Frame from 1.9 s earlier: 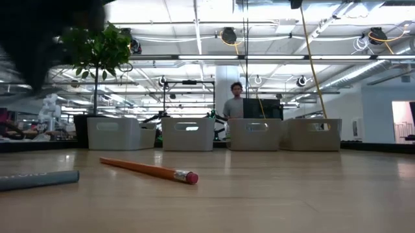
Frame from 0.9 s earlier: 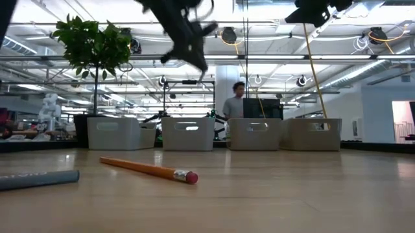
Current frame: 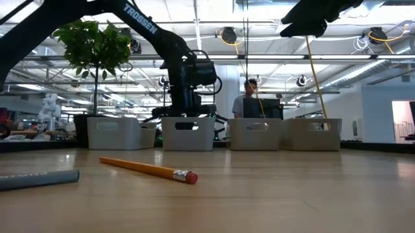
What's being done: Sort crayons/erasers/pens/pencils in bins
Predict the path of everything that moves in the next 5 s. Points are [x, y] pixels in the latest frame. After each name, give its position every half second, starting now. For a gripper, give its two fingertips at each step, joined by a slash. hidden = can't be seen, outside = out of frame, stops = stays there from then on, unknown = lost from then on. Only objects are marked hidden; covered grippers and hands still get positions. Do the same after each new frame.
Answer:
dark gray crayon: hidden hidden hidden hidden hidden hidden hidden hidden [150, 83] [200, 93] [189, 125]
robot's left gripper: [185, 138]/[188, 138] [176, 106]/[184, 103] [45, 15]/outside outside outside outside outside outside [165, 75]/[166, 75] [204, 95]/[205, 95] [187, 134]/[190, 135]
robot's right gripper: [281, 23]/[281, 36] [282, 22]/[281, 35] [283, 25]/[279, 32] [285, 19]/[280, 29] [282, 22]/[280, 35] [268, 27]/[267, 43] [268, 21]/[265, 39] [271, 17]/[266, 36] [289, 18]/[280, 34] [317, 21]/[305, 35] [310, 24]/[303, 39]

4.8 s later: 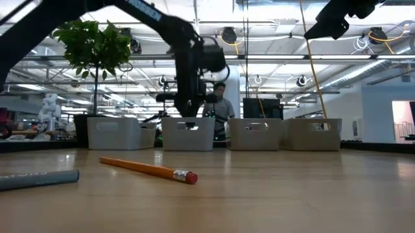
gray crayon with white lettering: [34, 181] [34, 181] [34, 181] [34, 181] [34, 181] [52, 150] [83, 98] [119, 61] [177, 84] hidden hidden
robot's left gripper: [190, 125]/[191, 125] [188, 131]/[198, 131] [187, 51]/[197, 42] [56, 30]/outside [28, 156]/[57, 163] [43, 195]/[52, 205] [56, 193]/[59, 195] [168, 46]/[172, 44] [188, 65]/[191, 64] [179, 98]/[182, 98] [181, 83]/[183, 82]
robot's right gripper: [316, 20]/[306, 37] [306, 28]/[301, 41] [304, 28]/[298, 40] [300, 22]/[295, 34] outside/[300, 10] outside outside outside [290, 5]/[277, 23] [272, 21]/[273, 37] [267, 24]/[269, 38]

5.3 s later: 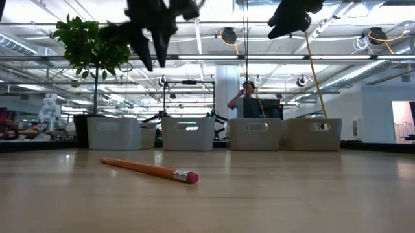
orange pencil with pink eraser: [149, 170] [149, 170] [149, 170] [137, 173] [126, 176] [163, 126] [212, 59] [230, 27] [237, 12] [233, 20] [233, 53]
robot's left gripper: [151, 72]/[162, 69] [98, 97]/[137, 93] [111, 155]/[135, 154] [114, 173]/[125, 172] [123, 180]/[126, 180] [162, 130]/[165, 129] [222, 39]/[223, 38] [231, 20]/[232, 19] [235, 4]/[236, 2] [227, 8]/[227, 5] [183, 12]/[188, 1]
robot's right gripper: [268, 26]/[269, 38] [283, 18]/[275, 33] [287, 17]/[277, 32] [290, 19]/[279, 34] [290, 19]/[279, 34] [287, 17]/[276, 32] [258, 6]/[256, 28] [235, 20]/[241, 39] [227, 11]/[230, 23] [226, 16]/[226, 17] [218, 45]/[218, 46]

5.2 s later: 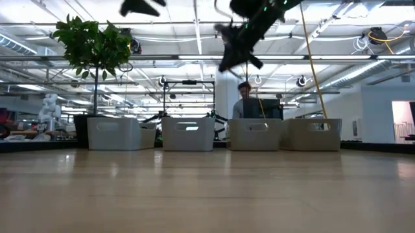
orange pencil with pink eraser: [233, 72] [255, 123] hidden hidden hidden hidden hidden hidden hidden hidden hidden
pink pencil: hidden hidden hidden hidden hidden hidden hidden hidden hidden [60, 140] [97, 157]
robot's left gripper: [161, 15]/[166, 6] [150, 15]/[155, 6] [151, 12]/[156, 2] [152, 5]/outside [104, 45]/[108, 29] outside outside outside outside outside [77, 133]/[77, 133]
robot's right gripper: [219, 69]/[220, 69] [245, 118]/[245, 119] [251, 132]/[252, 133] [247, 136]/[253, 137] [233, 54]/[238, 58] [259, 25]/[260, 32] [271, 18]/[270, 25] [271, 18]/[270, 25] [271, 18]/[270, 25] [267, 25]/[267, 32] [262, 34]/[262, 41]

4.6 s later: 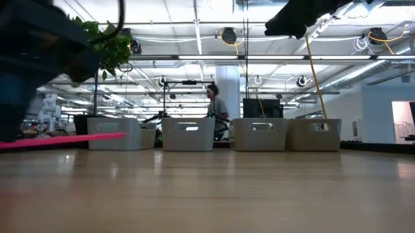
pink pencil: [60, 140] [106, 161] [109, 162] [109, 162] [109, 162] [109, 162] [108, 162] [109, 162] [113, 161] [118, 161] [119, 160]
robot's left gripper: [4, 146]/[5, 145] [83, 133]/[85, 133] [120, 147]/[138, 141] [135, 137]/[149, 136] [131, 148]/[145, 147] [139, 151]/[153, 149] [141, 162]/[153, 162] [146, 169]/[149, 169] [148, 170]/[149, 170] [151, 168]/[153, 168] [183, 119]/[183, 119]
robot's right gripper: [266, 26]/[265, 33] [261, 35]/[261, 42] [261, 37]/[261, 45] [265, 41]/[264, 49] [271, 38]/[269, 48] [278, 21]/[274, 35] [281, 7]/[279, 26] outside/[285, 21] [287, 0]/[285, 21] [288, 48]/[286, 63] [290, 70]/[289, 84]

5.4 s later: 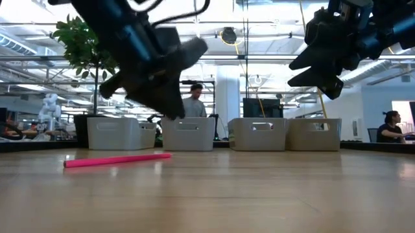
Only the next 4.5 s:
pink pencil: [117, 160] [116, 160] [115, 161] [114, 161] [113, 161] [138, 160] [163, 159] [188, 157] stops
robot's left gripper: [177, 118]/[185, 117] [172, 158]/[185, 159] [162, 170]/[164, 170] [163, 171]/[166, 172] [160, 172]/[166, 174] [163, 173]/[164, 173] [186, 114]/[187, 113] [222, 62]/[222, 62] [198, 121]/[209, 118] [195, 159]/[203, 160]
robot's right gripper: [289, 69]/[289, 84] [286, 66]/[286, 82] [285, 65]/[286, 81] [282, 56]/[282, 72] [282, 56]/[282, 71] [283, 51]/[280, 66] [281, 50]/[278, 65] [274, 59]/[272, 73] [274, 78]/[271, 89] [270, 72]/[266, 84]

